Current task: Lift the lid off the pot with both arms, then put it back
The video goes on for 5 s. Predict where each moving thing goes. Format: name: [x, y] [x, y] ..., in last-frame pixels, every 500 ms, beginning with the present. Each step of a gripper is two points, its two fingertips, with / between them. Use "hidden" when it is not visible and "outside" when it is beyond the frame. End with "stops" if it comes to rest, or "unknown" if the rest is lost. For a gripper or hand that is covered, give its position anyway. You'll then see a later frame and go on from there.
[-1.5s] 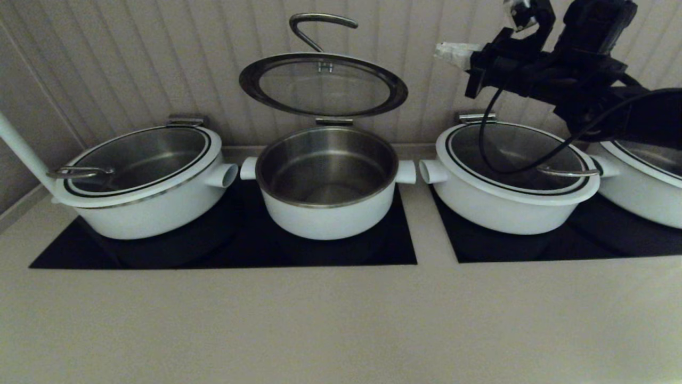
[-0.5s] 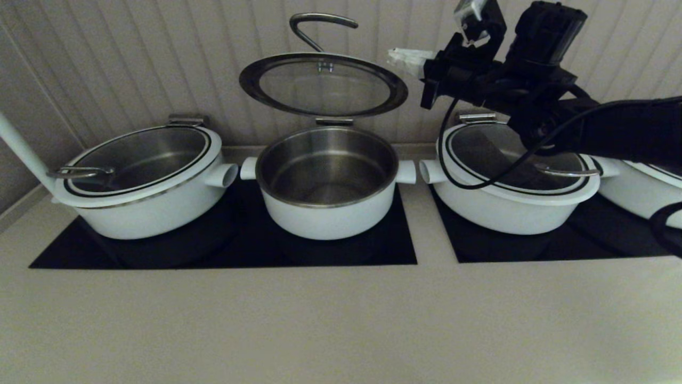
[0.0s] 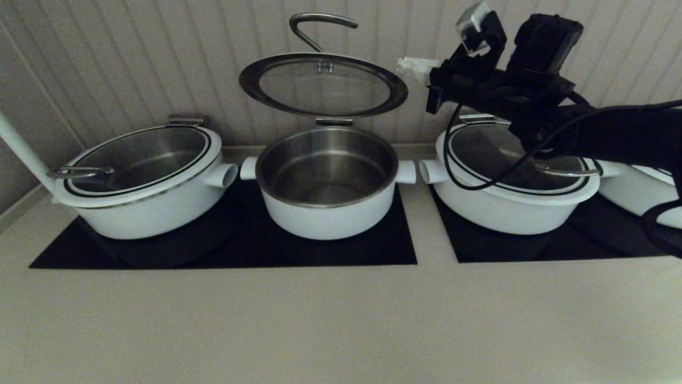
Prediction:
robot's right gripper: [395, 63]/[396, 62] [392, 73]/[394, 72] [387, 75]/[388, 74] [382, 75]/[383, 74] [382, 70]/[383, 68] [402, 66]/[403, 65] [416, 62]/[417, 61] [398, 74]/[400, 73] [394, 79]/[395, 78] [390, 73]/[391, 71] [373, 71]/[374, 70]

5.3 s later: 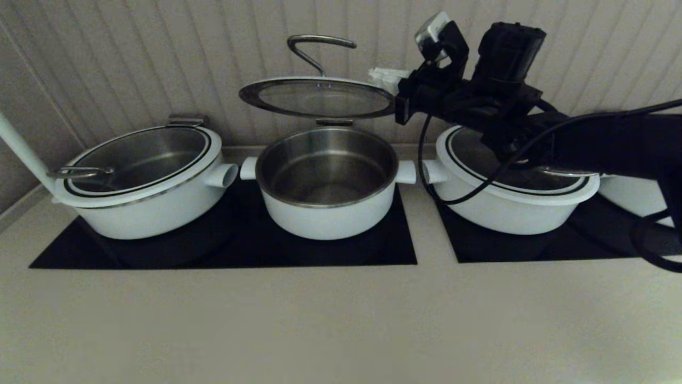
glass pot lid with metal handle: [321, 94] [321, 99] [321, 105] [321, 112] [321, 117] [321, 120] [322, 118] [322, 118] [322, 118] [322, 119] [322, 124]
robot's right gripper: [365, 75]/[366, 74] [361, 86]/[362, 84] [362, 91]/[363, 89] [365, 108]/[366, 107] [367, 115]/[368, 114] [368, 123]/[369, 121] [370, 133]/[371, 131] [371, 132]/[372, 130] [375, 112]/[376, 111] [373, 103]/[374, 102] [371, 117]/[372, 116]

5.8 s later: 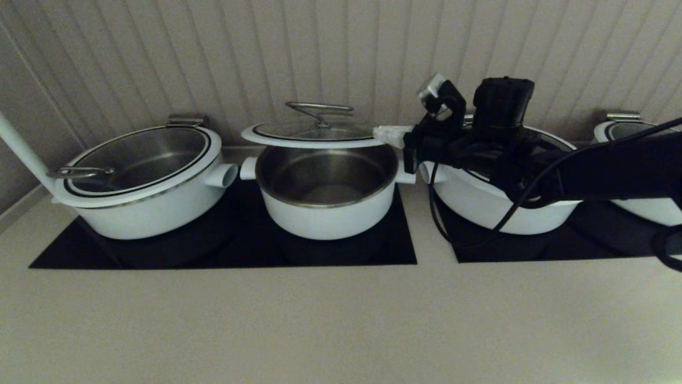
glass pot lid with metal handle: [322, 132] [323, 140] [323, 145] [324, 149] [324, 151] [324, 153] [324, 156] [325, 159] [325, 161] stops
robot's right gripper: [370, 132]/[371, 131] [371, 144]/[372, 143] [372, 152]/[373, 150] [373, 162]/[374, 161] [373, 164]/[374, 163] [373, 168]/[374, 167] [371, 173]/[372, 172] [372, 181]/[373, 180] [371, 185]/[372, 184] [369, 189]/[370, 187] [369, 192]/[370, 191]

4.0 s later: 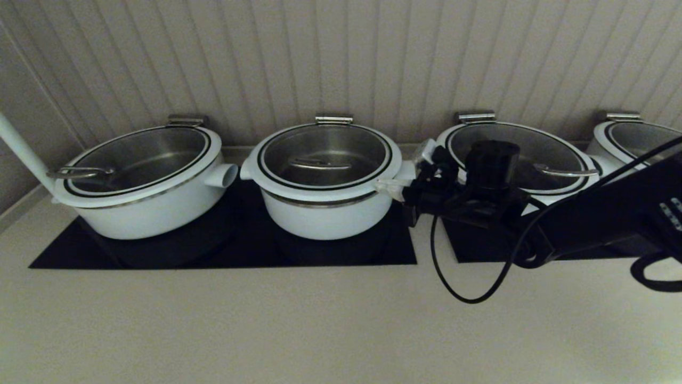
robot's right gripper: [371, 185]/[372, 184] [369, 189]/[370, 187] [369, 192]/[370, 191] [369, 192]/[370, 191] [372, 189]/[373, 187] [382, 180]/[383, 179] [385, 181]/[386, 180] [387, 199]/[388, 198] [402, 203]/[403, 202] [428, 189]/[429, 188] [507, 178]/[509, 176]

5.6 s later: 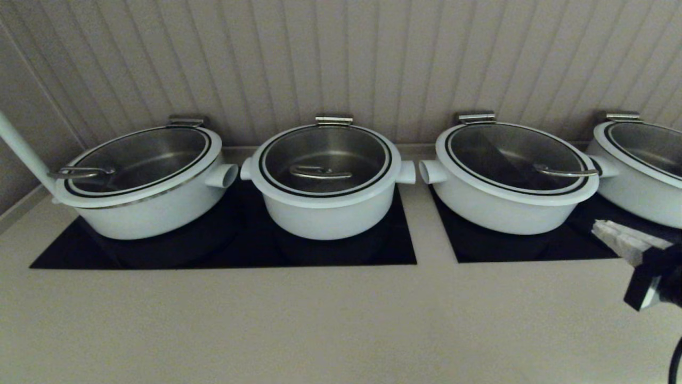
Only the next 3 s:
robot's right gripper: [589, 226]/[591, 225] [644, 302]/[646, 302] outside outside outside stops

